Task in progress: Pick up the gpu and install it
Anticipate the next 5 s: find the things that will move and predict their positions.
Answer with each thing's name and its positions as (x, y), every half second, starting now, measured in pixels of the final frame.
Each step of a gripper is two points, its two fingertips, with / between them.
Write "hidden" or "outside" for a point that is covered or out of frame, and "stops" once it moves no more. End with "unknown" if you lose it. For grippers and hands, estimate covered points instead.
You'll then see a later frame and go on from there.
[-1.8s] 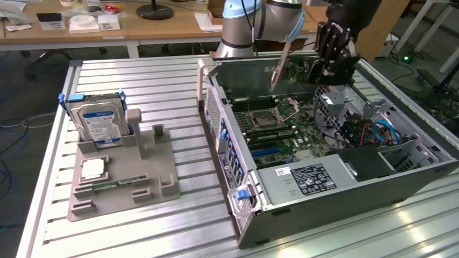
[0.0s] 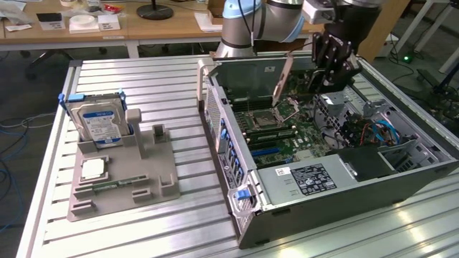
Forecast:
graphics card with metal bracket: (315, 80) (308, 82) (302, 85) (298, 88) (295, 90) (293, 93) (289, 98) (286, 102) (284, 105) (283, 107) (280, 110)
gripper: (316, 85)/(321, 91) (311, 89)/(315, 94) (305, 92)/(309, 98) (300, 93)/(304, 99) (298, 95)/(301, 101) (295, 99)/(298, 104) (292, 102)/(295, 108) (290, 107)/(294, 113) (287, 110)/(291, 116) (286, 112)/(289, 118) (284, 115)/(287, 121)

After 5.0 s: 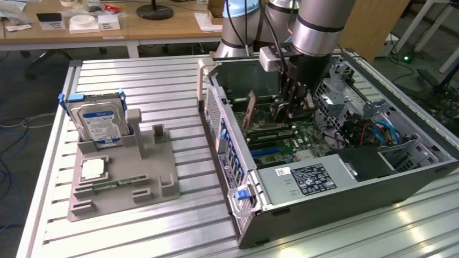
graphics card with metal bracket: (280, 110) (279, 115) (277, 119) (276, 123) (275, 125) (274, 127) (273, 129) (271, 131) (270, 133) (269, 135) (268, 137)
gripper: (284, 115)/(287, 121) (284, 119)/(287, 125) (281, 123)/(284, 129) (281, 128)/(284, 134) (279, 130)/(282, 137) (277, 133)/(280, 139) (277, 133)/(280, 140) (276, 135)/(279, 141) (274, 137)/(277, 143) (273, 139)/(276, 145) (272, 140)/(274, 146)

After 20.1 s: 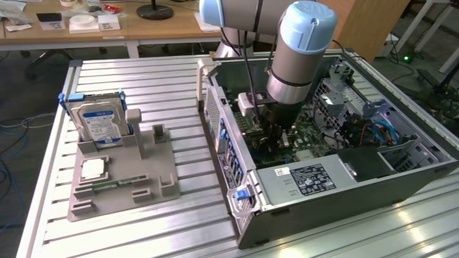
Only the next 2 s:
gripper: (265, 146)/(268, 155) (266, 142)/(270, 150) (268, 136)/(272, 144) (271, 129)/(274, 138) (272, 130)/(274, 135)

